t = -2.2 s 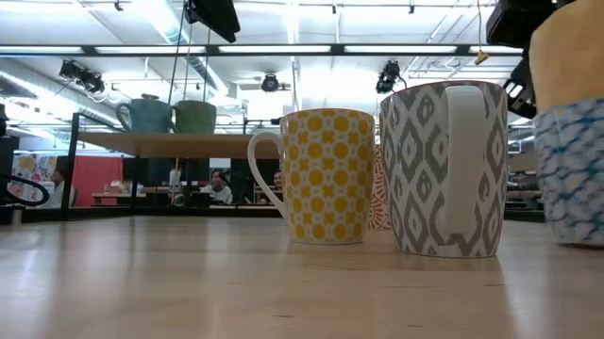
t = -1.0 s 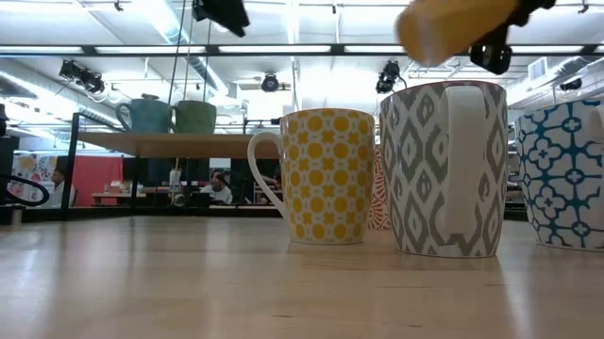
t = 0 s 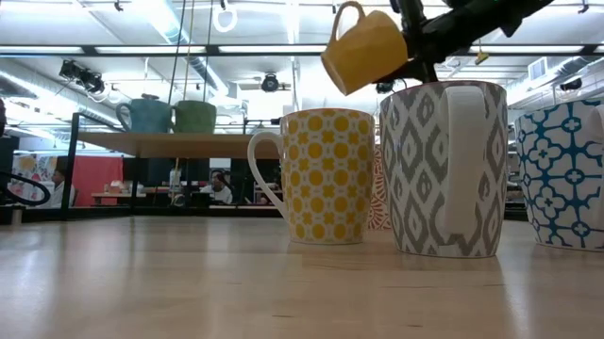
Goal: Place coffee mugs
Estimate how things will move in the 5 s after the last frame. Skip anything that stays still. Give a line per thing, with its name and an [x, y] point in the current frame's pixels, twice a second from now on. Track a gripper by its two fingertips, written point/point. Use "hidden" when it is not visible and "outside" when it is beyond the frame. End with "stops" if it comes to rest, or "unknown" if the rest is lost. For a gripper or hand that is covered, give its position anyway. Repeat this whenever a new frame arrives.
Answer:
plain yellow mug: [364, 51] [361, 56] [361, 56] [361, 56] [361, 56] [360, 56] [354, 59] [340, 62] [308, 50] [279, 68] [269, 89]
robot's left gripper: outside [349, 19]/[355, 17] [353, 16]/[358, 13] [351, 18]/[354, 17] [351, 18]/[353, 18] [352, 18]/[353, 18] [348, 20]/[350, 20] [335, 26]/[337, 26] [304, 8]/[306, 8] [270, 33]/[273, 33] [269, 59]/[272, 59]
robot's right gripper: [371, 75]/[373, 79] [367, 80]/[369, 84] [367, 80]/[368, 83] [367, 80]/[368, 83] [367, 79]/[368, 83] [366, 77]/[369, 85] [361, 66]/[368, 85] [370, 55]/[376, 73] [374, 50]/[379, 68] stops

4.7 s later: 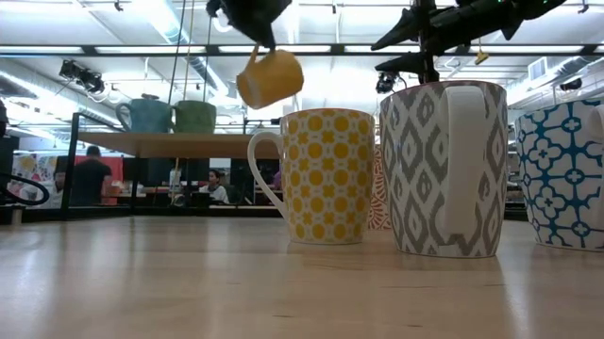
plain yellow mug: [270, 77] [268, 95] [256, 106] [247, 112] [239, 115] stops
robot's left gripper: [269, 45]/[272, 46] [261, 64]/[265, 64] [242, 84]/[245, 84] [230, 96]/[234, 97] [216, 102]/[220, 103] [217, 102]/[220, 103] [214, 102]/[223, 104] [208, 105]/[219, 108] [210, 103]/[221, 106] [216, 93]/[227, 94] [235, 44]/[246, 43]
robot's right gripper: [374, 48]/[378, 67] [374, 48]/[378, 66] [373, 47]/[378, 66] [373, 47]/[378, 66] [373, 47]/[378, 66] [373, 47]/[378, 66] [373, 47]/[378, 66] [373, 47]/[378, 66] [374, 45]/[377, 64] [374, 45]/[377, 64] [382, 13]/[380, 38]

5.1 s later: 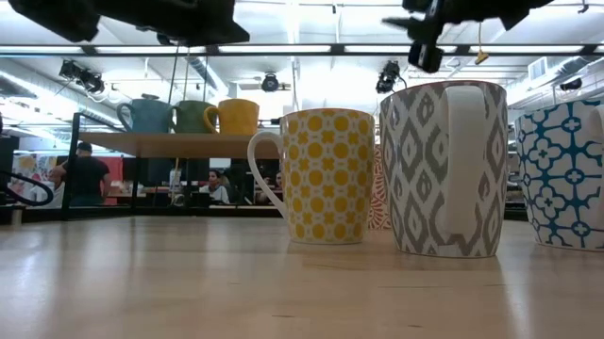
robot's left gripper: [238, 38]/[248, 37] [240, 52]/[248, 50] [240, 52]/[248, 51] [240, 52]/[248, 51] [240, 52]/[248, 51] [240, 52]/[248, 51] [240, 52]/[248, 51] [240, 54]/[248, 53] [240, 54]/[248, 53] [240, 54]/[248, 52] [256, 42]/[261, 38]
robot's right gripper: outside/[385, 21] outside outside outside outside outside outside outside outside outside outside

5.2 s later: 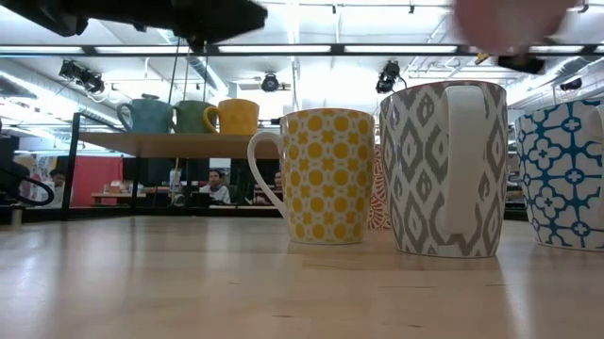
pink faceted mug: [513, 5] [375, 27] [350, 58] [346, 72] [361, 80] [365, 85] stops
robot's left gripper: [264, 21]/[267, 12] outside outside [323, 30]/[327, 24] [319, 37]/[320, 24] [332, 32]/[335, 19] [337, 61]/[341, 49] [337, 63]/[340, 55] stops
robot's right gripper: [510, 23]/[508, 31] [371, 46]/[370, 49] [343, 84]/[344, 86] [343, 88]/[343, 91] [362, 105]/[363, 109] [372, 114]/[373, 118] [369, 113]/[370, 116] [371, 112]/[371, 116] [370, 112]/[371, 116] [370, 110]/[372, 116] [369, 103]/[372, 120]

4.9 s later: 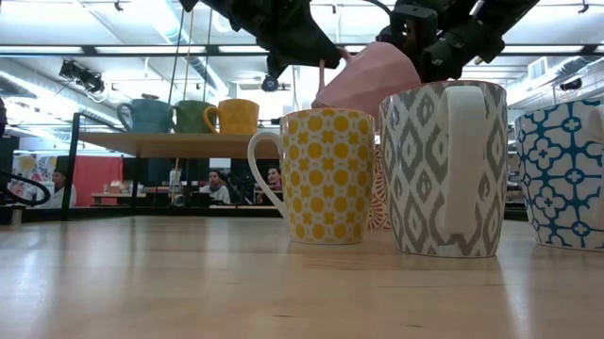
pink faceted mug: [365, 88] [368, 78] [344, 67] [300, 82] [283, 104] [286, 108] [283, 110] [283, 108] [282, 110] stops
robot's left gripper: [338, 62]/[339, 59] [338, 56]/[339, 52] [320, 39]/[322, 37] [282, 51]/[285, 50] [270, 80]/[273, 80] [276, 81]/[279, 81] [271, 89]/[275, 89] [269, 89]/[273, 89] [269, 98]/[276, 98] [262, 101]/[273, 102] [255, 107]/[268, 109]
robot's right gripper: [369, 105]/[372, 119] [371, 73]/[372, 94] [378, 48]/[380, 65] [377, 58]/[379, 74] stops

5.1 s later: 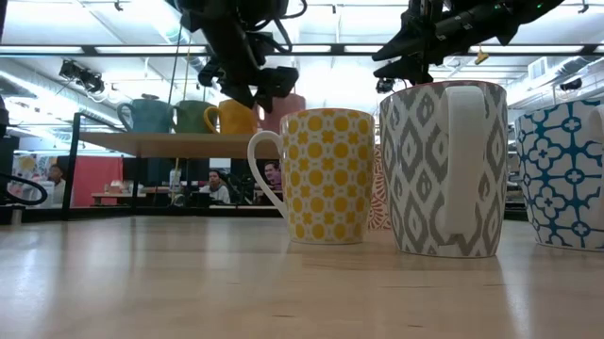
robot's left gripper: [256, 108]/[269, 111] [257, 110]/[270, 111] [259, 103]/[272, 104] [279, 73]/[290, 72] [269, 75]/[269, 65] [234, 66]/[225, 52] [253, 116]/[246, 111] [268, 146]/[267, 147] [272, 159]/[271, 159] stops
robot's right gripper: [375, 58]/[377, 73] [375, 58]/[377, 73] [375, 58]/[377, 73] [374, 63]/[377, 77] [374, 62]/[377, 76] [376, 38]/[375, 55] [384, 15]/[380, 36] stops

